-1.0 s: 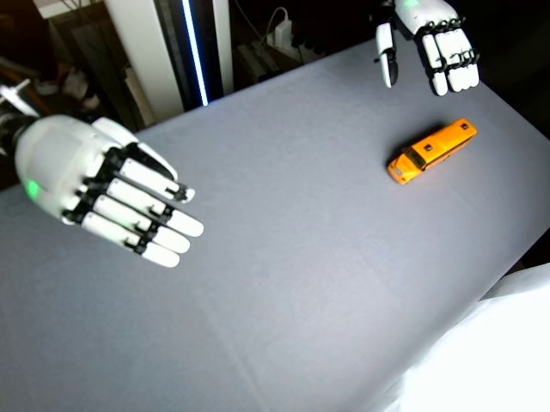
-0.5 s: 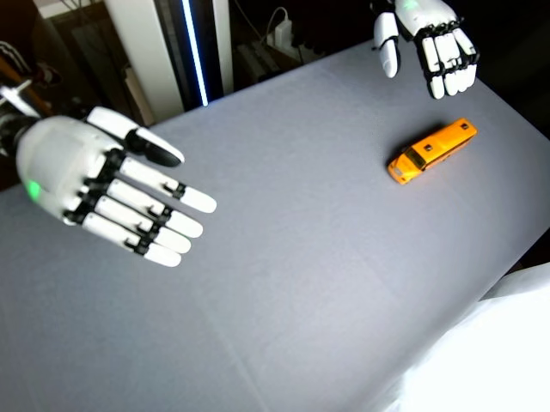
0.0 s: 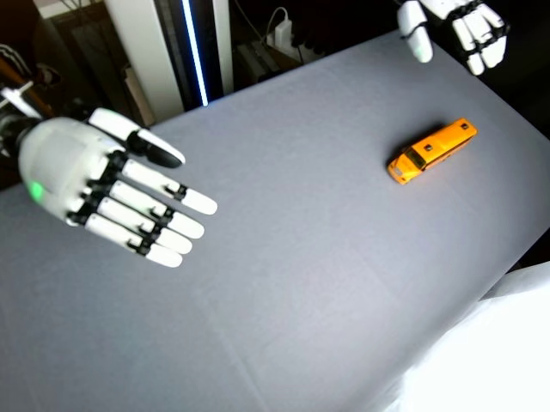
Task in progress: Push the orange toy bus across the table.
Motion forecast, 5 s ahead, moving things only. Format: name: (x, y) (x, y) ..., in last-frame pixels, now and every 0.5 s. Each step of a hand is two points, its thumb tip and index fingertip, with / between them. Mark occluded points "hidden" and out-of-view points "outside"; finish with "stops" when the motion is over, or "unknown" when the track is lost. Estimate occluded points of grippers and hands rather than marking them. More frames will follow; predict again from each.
orange toy bus: (432, 151) (432, 151) (432, 151) (431, 152) (420, 159) (396, 173) (371, 187) (337, 208) (291, 236) (251, 261) (213, 285)
left robot hand: (181, 162)/(214, 208) (182, 165)/(215, 210) (184, 164)/(216, 211) (186, 164)/(218, 211) (186, 164)/(218, 212) (186, 164)/(218, 211) (186, 164)/(219, 211) (185, 161)/(219, 205) (182, 152)/(215, 192) (179, 142)/(217, 176) (176, 130)/(222, 158)
right robot hand: (425, 59)/(478, 72) (434, 82)/(475, 95) (430, 94)/(468, 108) (430, 104)/(465, 119) (420, 111)/(455, 128) (400, 121)/(436, 143) (381, 130)/(417, 158) (372, 121)/(413, 152) (386, 85)/(440, 114) (392, 60)/(459, 86) (393, 43)/(473, 64)

